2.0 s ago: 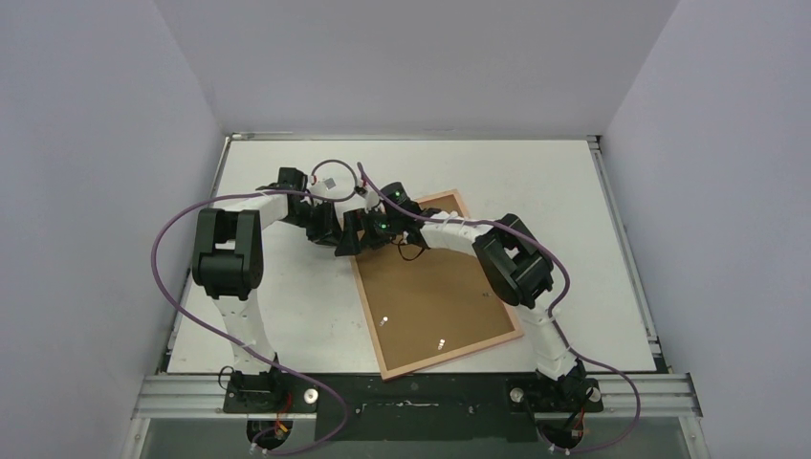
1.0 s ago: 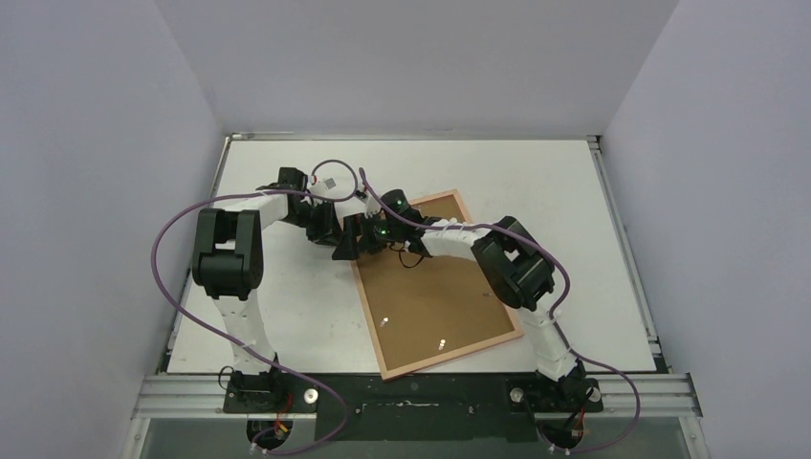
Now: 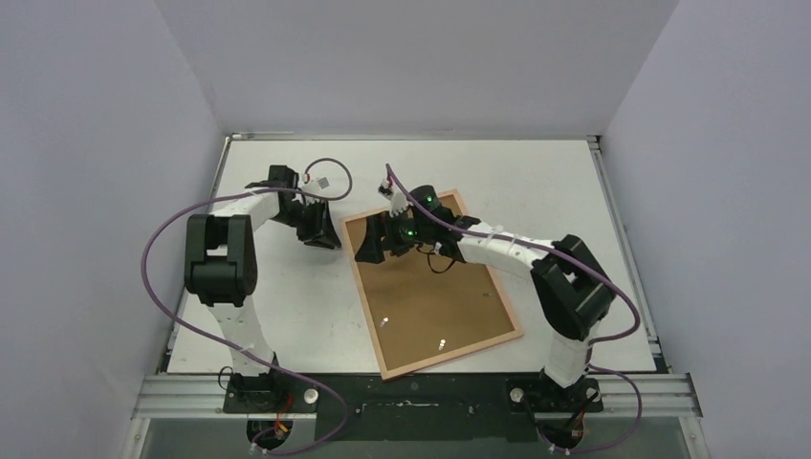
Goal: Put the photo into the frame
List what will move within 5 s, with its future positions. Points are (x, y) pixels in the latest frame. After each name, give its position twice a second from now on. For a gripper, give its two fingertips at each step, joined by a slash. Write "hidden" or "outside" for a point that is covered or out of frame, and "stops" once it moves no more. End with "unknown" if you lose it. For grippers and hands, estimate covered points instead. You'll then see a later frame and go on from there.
wooden picture frame: (427, 279) (427, 279) (430, 274) (433, 243) stops
robot's left gripper: (337, 247)/(341, 246) (354, 276)/(358, 276) (361, 267)/(363, 267) (368, 224)/(371, 224) (362, 258)/(366, 257) stops
robot's right gripper: (355, 259)/(375, 250) (371, 310)/(390, 296) (363, 320)/(381, 303) (362, 281)/(382, 266) (360, 278)/(376, 261) (360, 279)/(376, 261) (362, 286)/(379, 267) (367, 289)/(384, 270) (367, 294)/(384, 275) (370, 281)/(388, 265) (367, 284)/(385, 268)

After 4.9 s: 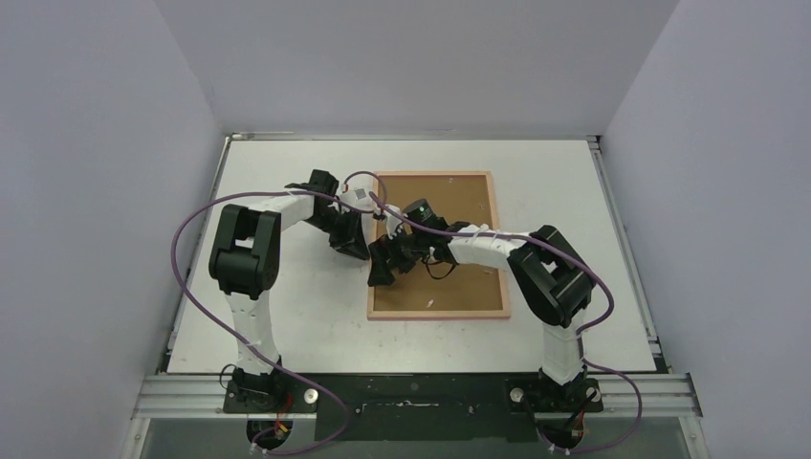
robot's right gripper: (368, 284)/(385, 268) (367, 285)/(384, 269) (363, 286)/(380, 270) (360, 299)/(376, 282) (366, 288)/(383, 273) (359, 293)/(377, 279) (361, 291)/(379, 277) (361, 291)/(379, 277) (359, 290)/(376, 277) (355, 289)/(371, 277) (352, 286)/(369, 276)

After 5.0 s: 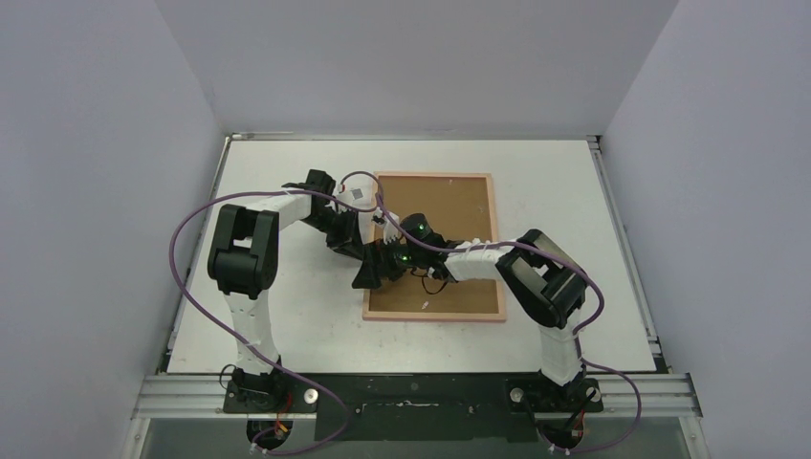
robot's left gripper: (366, 258)/(367, 258) (365, 257)/(366, 257) (361, 255)/(363, 254) (354, 266)/(359, 266) (363, 276)/(367, 276) (363, 258)/(365, 258) (367, 220)/(371, 221) (340, 251)/(344, 251) (350, 264)/(352, 263) stops
robot's right gripper: (352, 286)/(369, 276) (349, 284)/(367, 275) (347, 283)/(367, 272) (424, 237)/(452, 230) (467, 271)/(499, 273) (453, 306)/(484, 305) (409, 335)/(439, 326) (366, 287)/(392, 274) (344, 287)/(362, 268) (350, 287)/(368, 269) (354, 289)/(370, 272)

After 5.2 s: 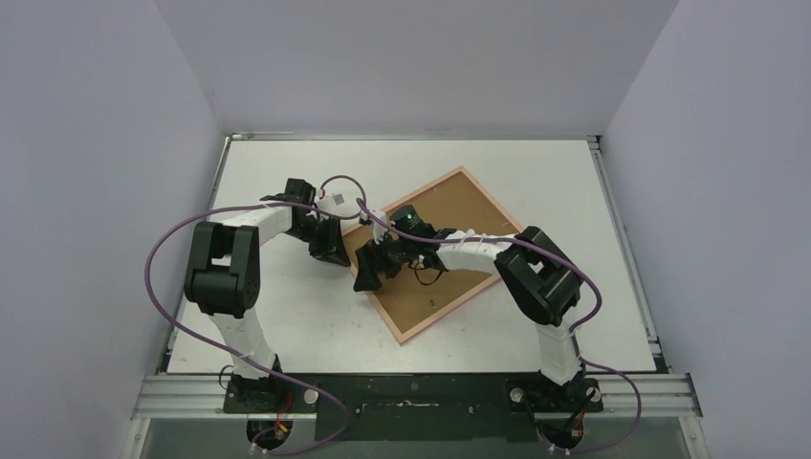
wooden picture frame: (433, 249) (433, 249) (433, 249) (433, 249) (433, 249) (433, 249) (431, 249) (426, 253) (418, 260) (411, 267) (431, 264)
robot's left gripper: (351, 264)/(351, 264) (350, 264)/(351, 264) (350, 264)/(351, 264) (350, 264)/(351, 264) (349, 263)/(350, 263) (349, 256)/(349, 256) (345, 248)/(346, 248) (333, 264)/(334, 264) (316, 272)/(316, 272) (320, 280)/(320, 280) (351, 263)/(351, 263)
robot's right gripper: (354, 289)/(369, 273) (353, 294)/(368, 277) (350, 301)/(366, 284) (347, 299)/(363, 284) (353, 289)/(370, 272) (471, 200)/(501, 203) (484, 206)/(511, 213) (473, 229)/(502, 237) (475, 253)/(506, 263) (472, 229)/(503, 241) (409, 255)/(438, 259)

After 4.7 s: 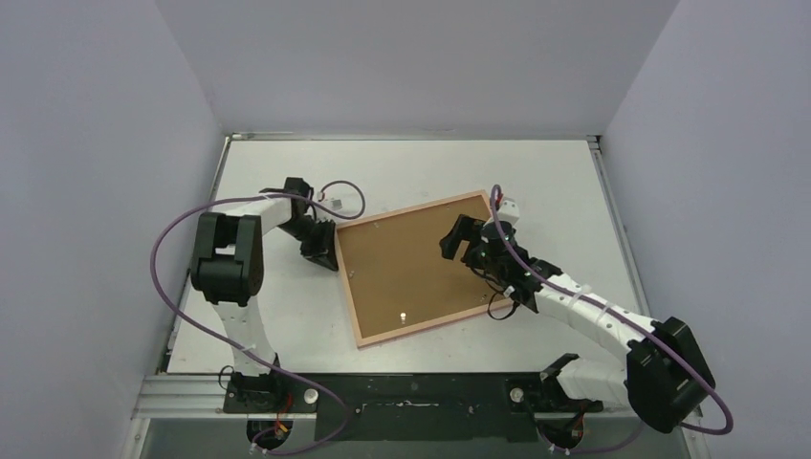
robot's left gripper: (338, 269)/(339, 269) (343, 256)/(343, 256) (351, 258)/(351, 258) stops
robot's right gripper: (442, 242)/(472, 249) (370, 267)/(397, 264) (339, 282)/(364, 276) (332, 278)/(357, 272) (334, 276)/(359, 270) (336, 279)/(360, 274) (338, 277)/(362, 272) (346, 268)/(370, 264) (342, 277)/(366, 273) stops

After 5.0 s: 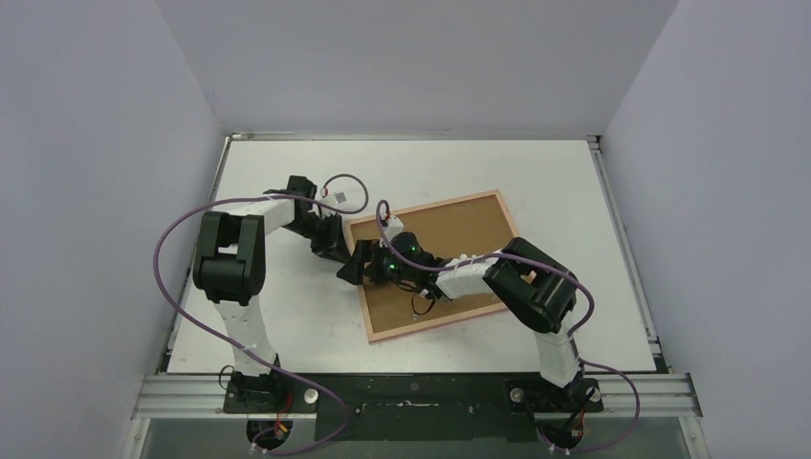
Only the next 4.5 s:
robot's left gripper: (352, 262)/(353, 262) (352, 261)/(352, 261) (351, 254)/(351, 254) (349, 246)/(350, 246) (354, 267)/(355, 267) (355, 256)/(355, 256) stops
robot's right gripper: (338, 275)/(360, 272) (336, 274)/(359, 270) (331, 268)/(354, 265) (370, 234)/(394, 228) (398, 278)/(422, 272) (376, 252)/(380, 251) (359, 248)/(360, 248) stops

